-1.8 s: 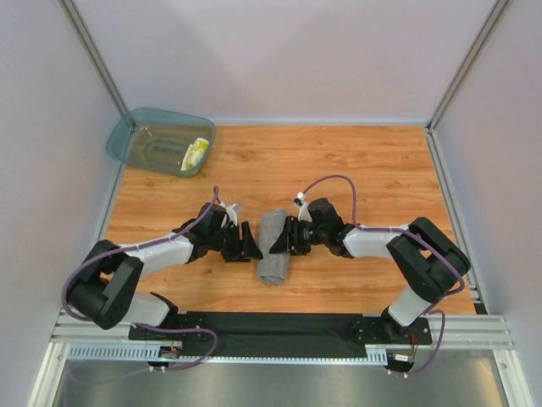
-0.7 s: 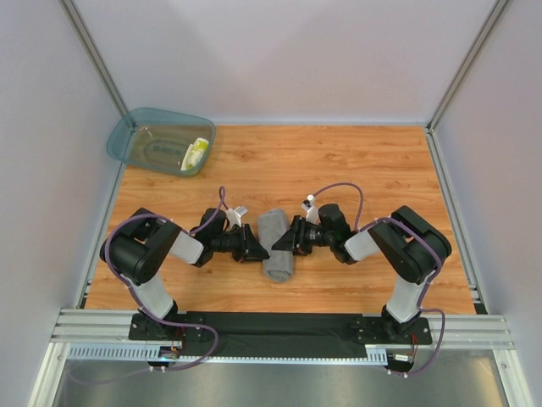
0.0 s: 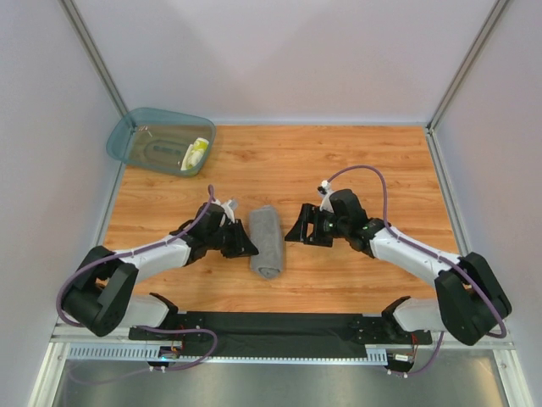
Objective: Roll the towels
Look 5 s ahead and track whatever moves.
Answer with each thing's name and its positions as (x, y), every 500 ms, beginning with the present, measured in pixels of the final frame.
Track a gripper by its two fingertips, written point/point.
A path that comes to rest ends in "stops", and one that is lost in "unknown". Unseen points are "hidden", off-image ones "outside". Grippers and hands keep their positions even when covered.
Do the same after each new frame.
grey rolled towel: (267, 242) (255, 238) (257, 241) (262, 238) (259, 241) (256, 245) (254, 249) (255, 250) (256, 253) (258, 256) (258, 258)
robot's left gripper: (255, 253)/(257, 252) (240, 233)/(242, 233) (249, 250)/(251, 249) (252, 249)/(254, 248) (251, 257)/(259, 253) (249, 260)/(258, 254) (244, 264)/(256, 259) (243, 266)/(255, 262) (241, 263)/(254, 260) (243, 259)/(255, 257) (238, 266)/(251, 264)
robot's right gripper: (286, 238)/(303, 241) (296, 242)/(315, 245) (294, 247)/(314, 251) (273, 235)/(288, 241) (264, 235)/(270, 238) (258, 239)/(260, 242) (258, 246)/(266, 254) (260, 253)/(270, 258) (268, 270)/(279, 275) (261, 272)/(271, 276) (271, 268)/(280, 272)

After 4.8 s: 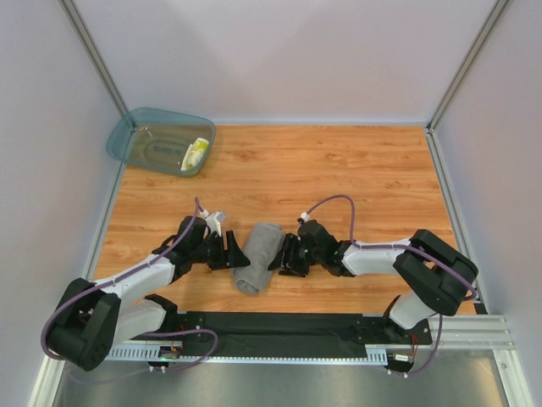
grey rolled towel: (258, 258) (259, 257) (260, 257) (249, 240) (212, 175) (182, 127) (179, 139) (175, 150) (180, 150) (177, 150) (170, 151)
translucent teal bin: (161, 142) (161, 142) (161, 142) (161, 142) (161, 142) (163, 142) (170, 144) (177, 145) (176, 147) (173, 148) (170, 148)
yellow and white rolled towel: (195, 154) (195, 154) (195, 154) (195, 154) (195, 154) (196, 155) (200, 158) (204, 161) (208, 158) (208, 155) (204, 155)
robot's left gripper: (237, 265)/(249, 263) (244, 266)/(256, 263) (256, 269)/(262, 267) (250, 257)/(253, 256) (215, 180)/(219, 178) (177, 133)/(181, 131) (162, 161)/(166, 159) (177, 161)/(180, 158) (180, 168)/(191, 155) (164, 166)/(177, 154) (164, 164)/(168, 159)
robot's right gripper: (270, 268)/(280, 272) (272, 266)/(280, 270) (271, 266)/(272, 266) (289, 263)/(297, 266) (308, 261)/(317, 262) (314, 265)/(322, 266) (313, 270)/(319, 270) (307, 269)/(312, 269) (306, 269)/(311, 269) (309, 269)/(314, 269) (311, 270)/(317, 270)

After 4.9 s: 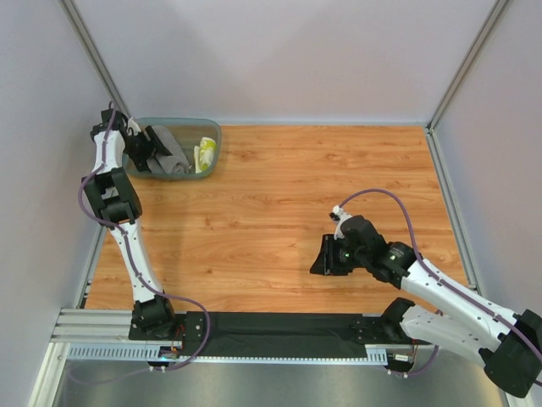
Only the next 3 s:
grey rolled towel: (169, 151) (182, 149) (188, 152) (180, 151) stops
robot's left gripper: (159, 167)/(172, 155) (179, 158)/(180, 157) (180, 172)/(191, 157) (154, 169)/(173, 156) (152, 160)/(171, 146) (151, 149)/(172, 136) (163, 169)/(190, 168)
robot's right gripper: (311, 271)/(317, 270) (311, 271)/(317, 271) (311, 270)/(316, 270) (314, 270)/(320, 269) (315, 270)/(321, 270) (316, 262)/(322, 262) (317, 259)/(323, 259)

